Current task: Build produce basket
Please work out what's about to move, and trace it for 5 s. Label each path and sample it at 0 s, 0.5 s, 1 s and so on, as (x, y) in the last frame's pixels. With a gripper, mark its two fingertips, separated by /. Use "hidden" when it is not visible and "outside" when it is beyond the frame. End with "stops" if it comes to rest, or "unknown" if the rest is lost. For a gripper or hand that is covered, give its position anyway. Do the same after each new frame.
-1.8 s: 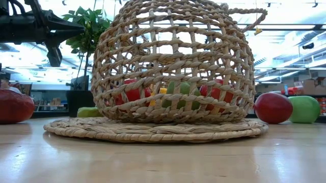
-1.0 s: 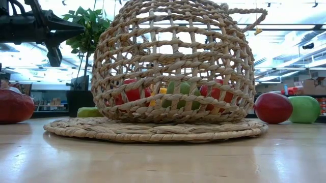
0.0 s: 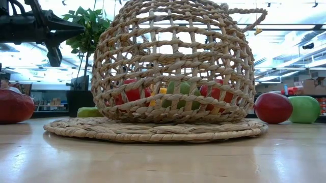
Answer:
red pomegranate: hidden hidden hidden hidden (170, 12) (173, 27) (175, 40) (186, 52) (192, 67) (212, 87) (220, 95)
robot's right gripper: outside outside outside outside (170, 12)/(160, 9) (174, 27)/(161, 34) (184, 47)/(171, 54) (194, 48)/(182, 59) (199, 66)/(189, 75) (189, 50)/(180, 63) (181, 18)/(177, 33)

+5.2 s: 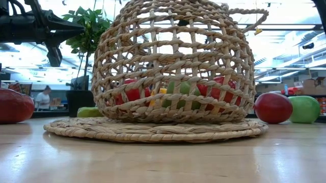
robot's right gripper: (177, 18)/(177, 30) (176, 50)/(184, 57) (185, 81)/(195, 87) (170, 71)/(179, 78) (166, 86)/(175, 91) (165, 99)/(172, 100) (167, 106)/(174, 105) (162, 93)/(170, 94) (166, 97)/(175, 98) (168, 108)/(176, 110) (169, 109)/(176, 109)

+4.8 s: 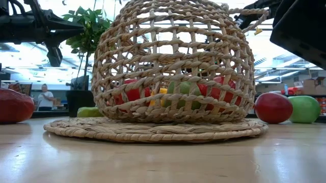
robot's right gripper: (169, 109)/(176, 110) (167, 104)/(174, 106) (161, 56)/(165, 68) outside/(167, 8) outside outside outside outside outside outside outside/(183, 0)

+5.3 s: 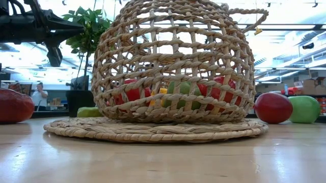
orange: hidden (170, 17) (162, 49) (161, 71) (160, 80) (158, 85) stops
robot's right gripper: outside/(182, 5) (175, 6)/(168, 11) (163, 46)/(155, 52) (165, 66)/(156, 72) (172, 28)/(170, 37) (213, 14)/(219, 26) (236, 40)/(245, 51) (258, 64)/(262, 75) (270, 78)/(268, 88) (255, 96)/(258, 103) (256, 105)/(263, 110)

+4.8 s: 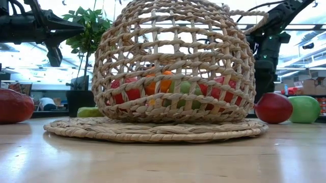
dark red mango: (274, 108) (271, 103) (268, 98) (266, 93) (240, 59) hidden hidden hidden hidden hidden hidden
robot's right gripper: (253, 103)/(258, 109) (262, 106)/(272, 111) (265, 106)/(275, 111) (247, 90)/(259, 98) (222, 61)/(233, 70) outside/(206, 5) outside outside outside outside outside/(167, 7)

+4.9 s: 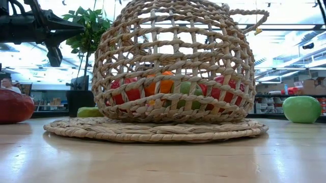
orange: (158, 85) (158, 85) (158, 85) (158, 87) (158, 90) (159, 92) stops
dark red mango: hidden (176, 36) (171, 41) (176, 57) (181, 74) (189, 88) (207, 89) stops
robot's right gripper: outside (165, 28)/(168, 39) (157, 30)/(163, 46) (180, 29)/(184, 52) (195, 13)/(196, 47) (201, 5)/(204, 28) (231, 31)/(239, 42) (273, 71)/(286, 76) (290, 89)/(304, 89) (299, 99)/(311, 98) (308, 106)/(317, 104)

